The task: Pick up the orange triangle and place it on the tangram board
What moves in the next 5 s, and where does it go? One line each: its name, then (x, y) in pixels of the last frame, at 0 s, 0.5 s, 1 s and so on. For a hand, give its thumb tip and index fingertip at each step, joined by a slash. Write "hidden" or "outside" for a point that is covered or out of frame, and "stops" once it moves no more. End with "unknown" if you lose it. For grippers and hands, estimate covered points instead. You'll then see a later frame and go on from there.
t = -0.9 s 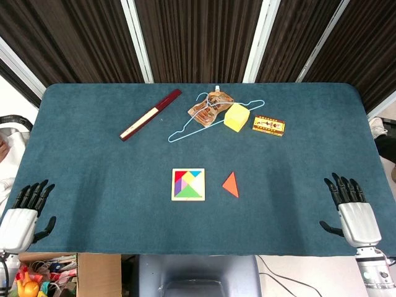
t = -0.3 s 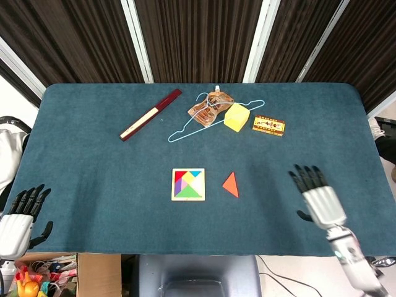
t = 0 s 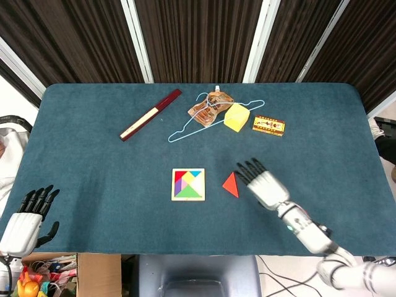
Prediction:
orange triangle: (231, 185) (231, 185) hidden hidden hidden hidden hidden hidden hidden (196, 184) hidden
right robot hand: (246, 188)/(235, 171) (229, 183)/(222, 166) (223, 183)/(216, 166) (223, 182)/(215, 165) (209, 174)/(200, 157) (191, 175)/(183, 156) (186, 175)/(178, 157) (187, 176)/(178, 158) (190, 174)/(182, 156) (192, 173)/(185, 155) (190, 175)/(183, 158)

